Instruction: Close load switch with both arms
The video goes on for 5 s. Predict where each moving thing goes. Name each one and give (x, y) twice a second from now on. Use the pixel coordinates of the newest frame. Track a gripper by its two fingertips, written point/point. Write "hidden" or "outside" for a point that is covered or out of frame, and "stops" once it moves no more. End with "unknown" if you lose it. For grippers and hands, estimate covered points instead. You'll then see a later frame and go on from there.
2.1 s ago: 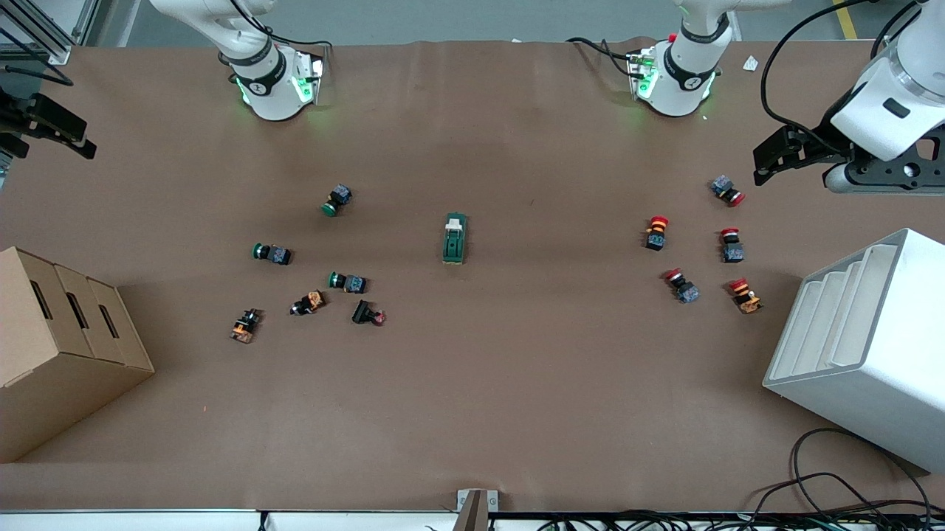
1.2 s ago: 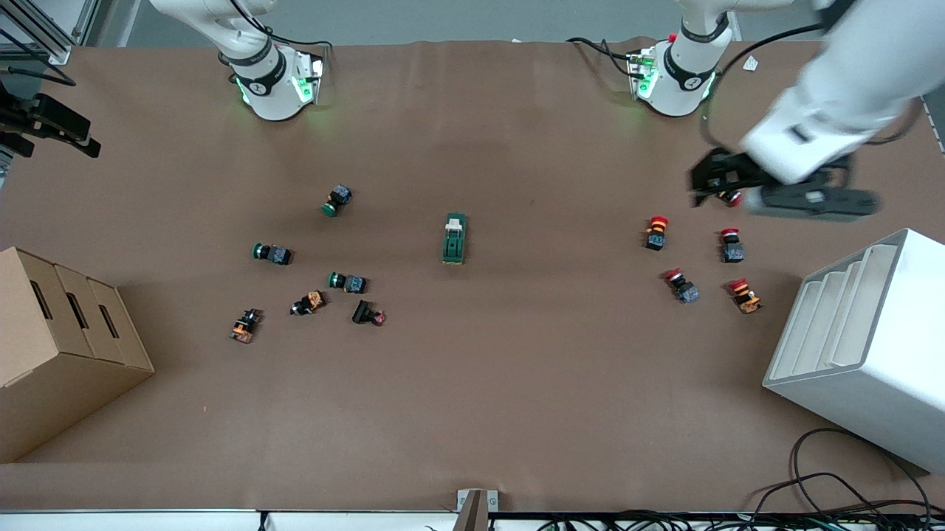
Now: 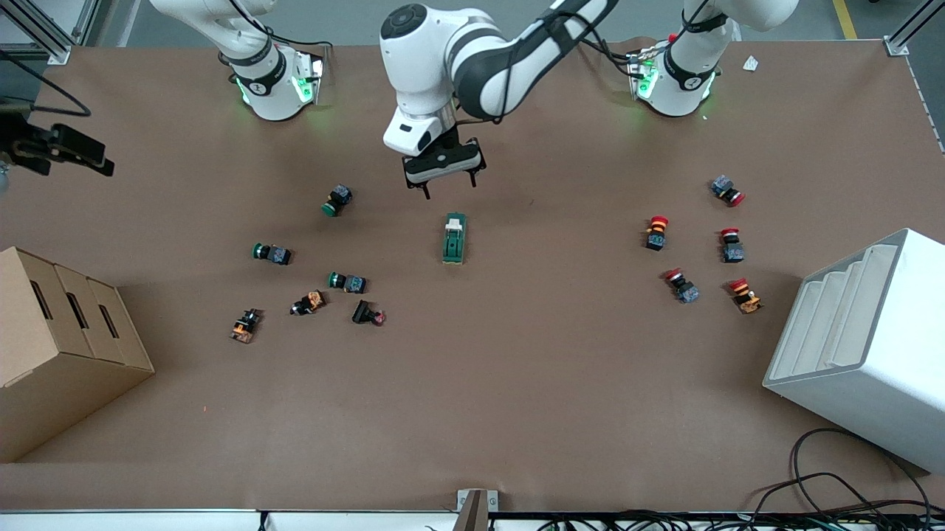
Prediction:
robot's left gripper: (429, 196)/(471, 185) (422, 203)/(459, 191) (433, 215)/(468, 207) (438, 227)/(472, 221) (433, 235)/(468, 234) stops
robot's right gripper: (51, 169)/(111, 170) (92, 205)/(146, 206) (183, 218)/(230, 230) (325, 222)/(362, 243) (397, 219)/(427, 238) (432, 231)/(458, 251) (443, 230)/(468, 251) (447, 224)/(473, 245) (449, 224)/(475, 244) (448, 230)/(474, 253) (452, 237)/(478, 260)

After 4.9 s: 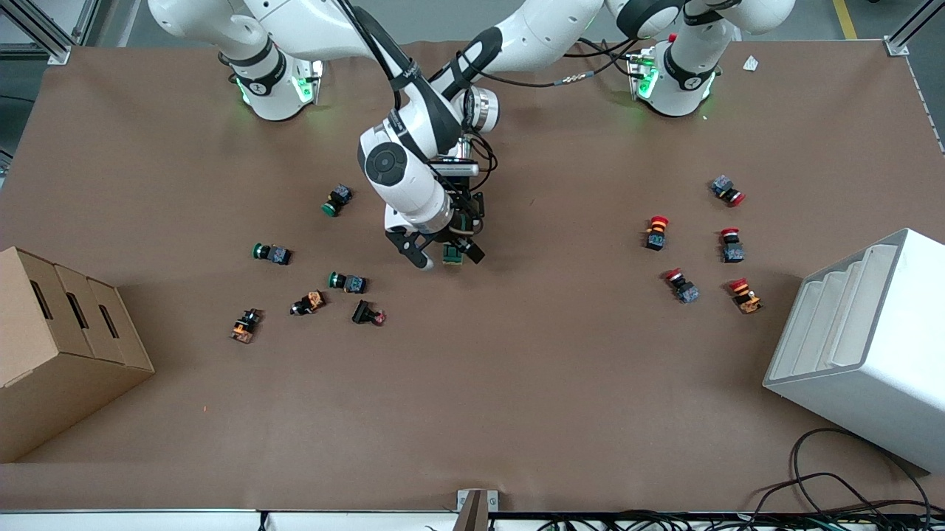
robot's left gripper: (436, 236)/(471, 236) (436, 236)/(471, 236) (435, 237)/(471, 237) (436, 243)/(471, 242) (432, 244)/(469, 243) (428, 246)/(466, 243) (426, 246)/(464, 242) (425, 245)/(464, 241) (430, 244)/(474, 238) (453, 250)/(503, 246) (497, 258)/(551, 254)
robot's right gripper: (452, 236)/(478, 259) (449, 243)/(475, 266) (449, 256)/(475, 278) (454, 263)/(479, 286) (456, 270)/(481, 292) (440, 281)/(466, 303) (367, 303)/(400, 320) (213, 297)/(258, 302) (101, 270)/(153, 271) (83, 257)/(137, 258) (73, 248)/(128, 248)

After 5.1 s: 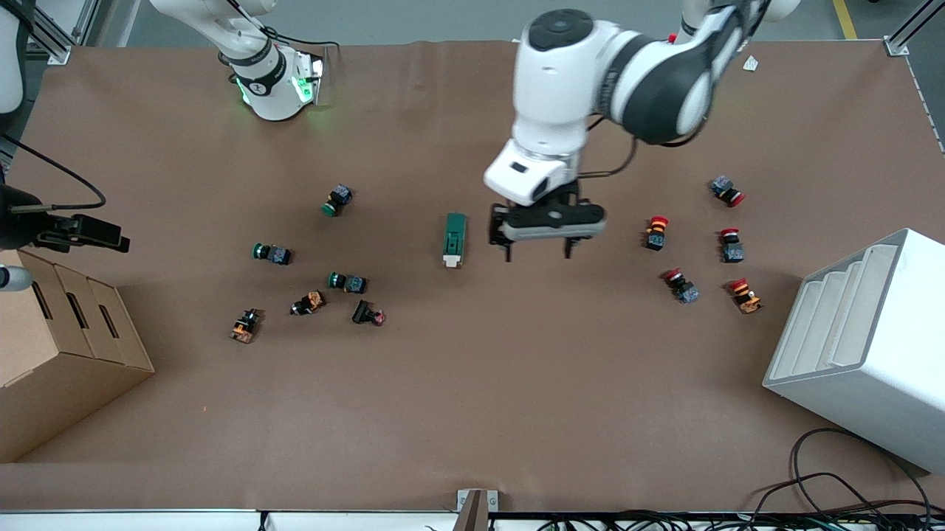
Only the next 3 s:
robot's left gripper: (509, 259)/(563, 256) (625, 262)/(686, 262) (723, 247)/(788, 255) (785, 196)/(850, 205) (783, 164)/(847, 171) stops
robot's right gripper: (71, 247)/(126, 246) (69, 243)/(124, 243) (50, 237)/(107, 238) (41, 219)/(98, 220) (31, 202)/(89, 202) (36, 184)/(95, 185) (32, 188)/(91, 189)

